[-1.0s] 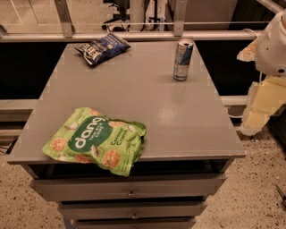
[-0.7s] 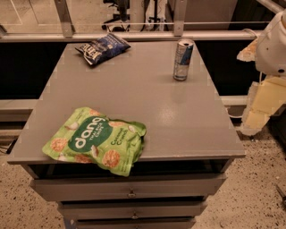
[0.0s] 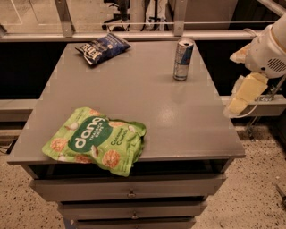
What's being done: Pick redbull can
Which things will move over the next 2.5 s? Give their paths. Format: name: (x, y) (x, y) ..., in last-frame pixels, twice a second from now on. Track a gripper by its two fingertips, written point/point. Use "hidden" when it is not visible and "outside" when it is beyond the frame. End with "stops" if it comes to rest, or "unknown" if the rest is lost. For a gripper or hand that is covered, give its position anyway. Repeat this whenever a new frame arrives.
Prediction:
robot gripper: (227, 114)/(231, 58) (212, 98)/(224, 53) (194, 83)/(213, 48) (185, 76)/(201, 49) (176, 68)/(188, 49) (175, 62)/(182, 51)

